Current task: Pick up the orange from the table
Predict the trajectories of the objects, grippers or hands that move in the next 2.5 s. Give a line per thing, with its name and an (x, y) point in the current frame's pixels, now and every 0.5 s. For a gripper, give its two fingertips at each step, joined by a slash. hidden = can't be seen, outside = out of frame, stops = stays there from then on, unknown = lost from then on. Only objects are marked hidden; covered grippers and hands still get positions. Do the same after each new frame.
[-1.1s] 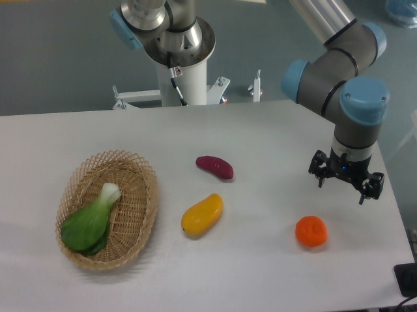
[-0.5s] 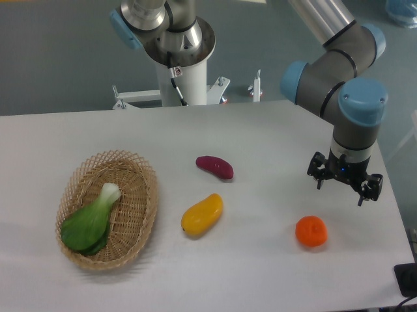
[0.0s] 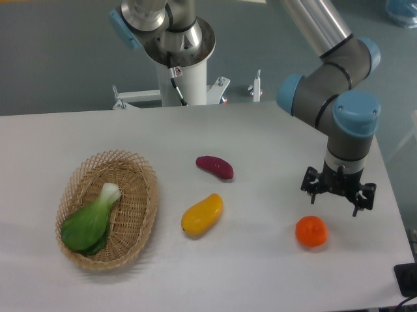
orange: (311, 231) (311, 231) (311, 231) (311, 231) (311, 229) (322, 229)
gripper: (354, 211)/(315, 200) (342, 226)/(306, 213) (335, 232)/(300, 218) (326, 239)/(292, 224) (323, 236)/(299, 226) (336, 234)/(311, 224)

